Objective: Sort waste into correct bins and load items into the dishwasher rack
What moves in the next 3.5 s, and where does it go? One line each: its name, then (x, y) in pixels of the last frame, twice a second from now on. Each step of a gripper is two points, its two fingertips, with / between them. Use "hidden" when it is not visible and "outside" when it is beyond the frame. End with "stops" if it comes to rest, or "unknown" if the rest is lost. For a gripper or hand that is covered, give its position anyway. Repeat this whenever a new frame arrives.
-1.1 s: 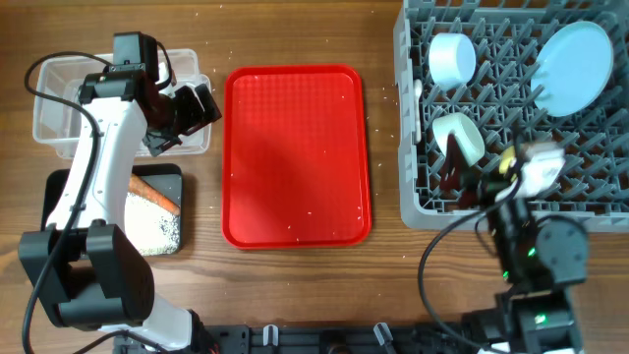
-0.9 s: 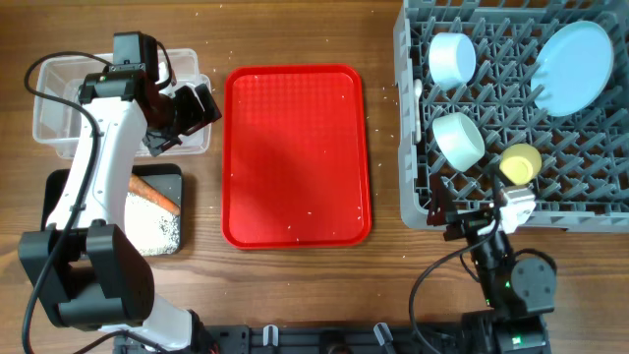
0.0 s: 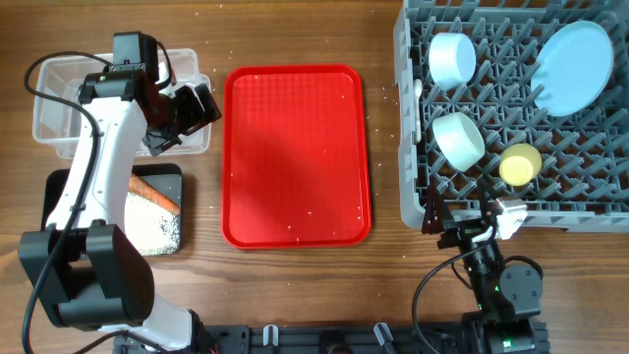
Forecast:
robot's left gripper: (178, 139)/(218, 114) (177, 131)/(219, 107) (182, 152)/(232, 155) (169, 181)/(220, 184) (169, 187)/(218, 188) stops

